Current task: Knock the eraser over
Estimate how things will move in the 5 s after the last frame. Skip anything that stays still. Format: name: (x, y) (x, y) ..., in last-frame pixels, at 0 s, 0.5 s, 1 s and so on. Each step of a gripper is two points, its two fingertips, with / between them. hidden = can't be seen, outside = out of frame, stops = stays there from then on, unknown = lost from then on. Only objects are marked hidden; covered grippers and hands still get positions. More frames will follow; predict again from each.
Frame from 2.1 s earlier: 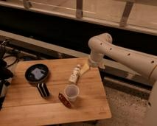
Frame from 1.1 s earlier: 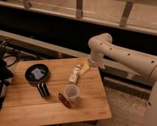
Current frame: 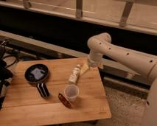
robot's right gripper: (83, 74)/(98, 69) (81, 74)/(95, 68) (78, 73)/(88, 68) (75, 73)/(83, 68) (75, 71)/(76, 71) (72, 73)/(72, 72) (66, 74)/(67, 73) (63, 75)/(64, 75) (61, 75)/(62, 75) (59, 75)/(60, 75) (57, 76)/(57, 75)

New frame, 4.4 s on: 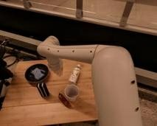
robot's right gripper: (59, 75)/(60, 75) (57, 76)/(58, 75) (56, 76)/(56, 76) (54, 77)/(55, 76) (54, 77)/(54, 76) (52, 78)/(53, 77) (49, 81)/(53, 75) (45, 84)/(53, 73) (42, 85)/(52, 71) (43, 83)/(50, 73) (41, 84)/(48, 72)

